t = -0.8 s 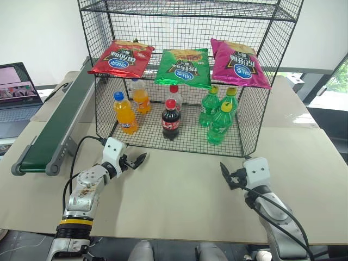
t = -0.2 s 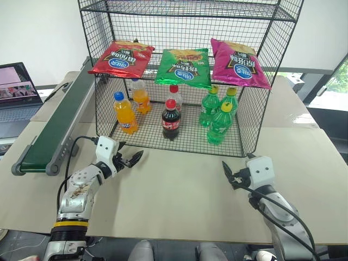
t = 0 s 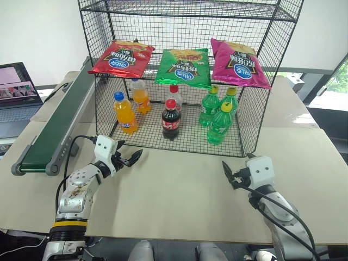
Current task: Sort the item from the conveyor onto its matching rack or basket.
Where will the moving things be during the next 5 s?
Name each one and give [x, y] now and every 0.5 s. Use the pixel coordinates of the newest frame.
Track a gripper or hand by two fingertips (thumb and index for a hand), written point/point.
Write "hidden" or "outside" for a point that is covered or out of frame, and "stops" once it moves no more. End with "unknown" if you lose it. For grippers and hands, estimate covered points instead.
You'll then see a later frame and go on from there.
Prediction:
red chip bag: [123, 59] [111, 33] [72, 38] [85, 58] [79, 72] [70, 83] [63, 97] [51, 116] [40, 136] [33, 143] [51, 113]
left gripper: [142, 150]/[125, 141] [143, 148]/[126, 138] [143, 147]/[125, 138] [142, 147]/[125, 138] [115, 132]/[96, 129] [58, 133]/[49, 134] [19, 144]/[19, 149] [17, 145]/[20, 151] [22, 143]/[25, 149] [20, 137]/[23, 143] [43, 106]/[45, 111]
right gripper: [222, 160]/[247, 154] [222, 159]/[247, 153] [222, 157]/[246, 150] [221, 158]/[246, 151] [209, 138]/[232, 123] [186, 123]/[202, 98] [169, 120]/[179, 86] [165, 117]/[176, 80] [166, 114]/[179, 76] [167, 114]/[180, 76] [175, 109]/[187, 70]
human hand: outside [94, 22]/[82, 13] [64, 39]/[57, 31] [77, 63]/[79, 68] outside outside outside outside outside outside outside

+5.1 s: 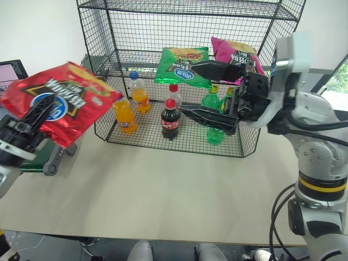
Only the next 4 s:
red chip bag: [61, 102] [98, 52] [125, 51] [126, 52] stops
left gripper: [55, 95]/[57, 101] [89, 26]/[91, 32] [126, 37]/[126, 43] [123, 40]/[125, 48] [121, 44]/[123, 53] [111, 46]/[115, 62] [125, 107]/[110, 111] [140, 145]/[120, 141] [145, 157]/[128, 151]
right gripper: [179, 108]/[190, 67] [191, 70]/[219, 36] [204, 63]/[234, 30] [205, 66]/[235, 33] [205, 68]/[236, 35] [205, 69]/[235, 37] [201, 118]/[226, 97] [217, 154]/[243, 144] [227, 167]/[253, 163]

